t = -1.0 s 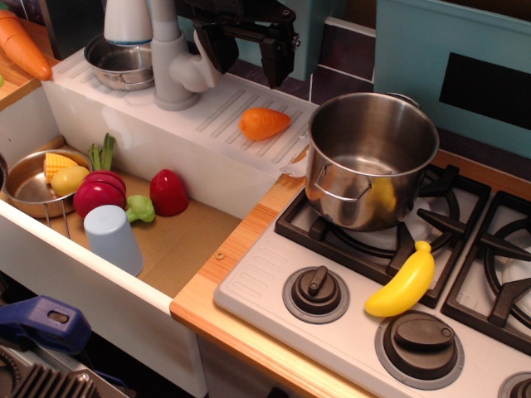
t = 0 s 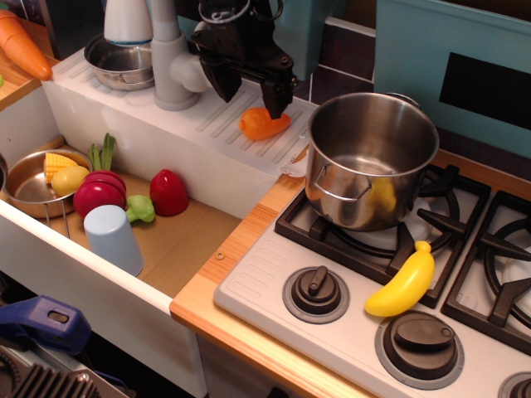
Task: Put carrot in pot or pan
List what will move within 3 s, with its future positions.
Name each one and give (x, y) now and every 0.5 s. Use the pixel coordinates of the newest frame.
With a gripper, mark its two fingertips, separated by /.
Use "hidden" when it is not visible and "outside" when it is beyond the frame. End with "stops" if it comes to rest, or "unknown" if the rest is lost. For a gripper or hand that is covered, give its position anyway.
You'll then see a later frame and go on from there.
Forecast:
small orange toy carrot: (264, 124) (264, 124) (258, 121) (266, 87) (275, 54) (319, 95) (347, 159)
black robot gripper: (227, 102)/(275, 119) (232, 121)/(278, 134) (239, 133)/(273, 139) (242, 99)/(287, 109) (245, 66)/(300, 78) (290, 74)/(357, 83) (323, 80)/(403, 87)

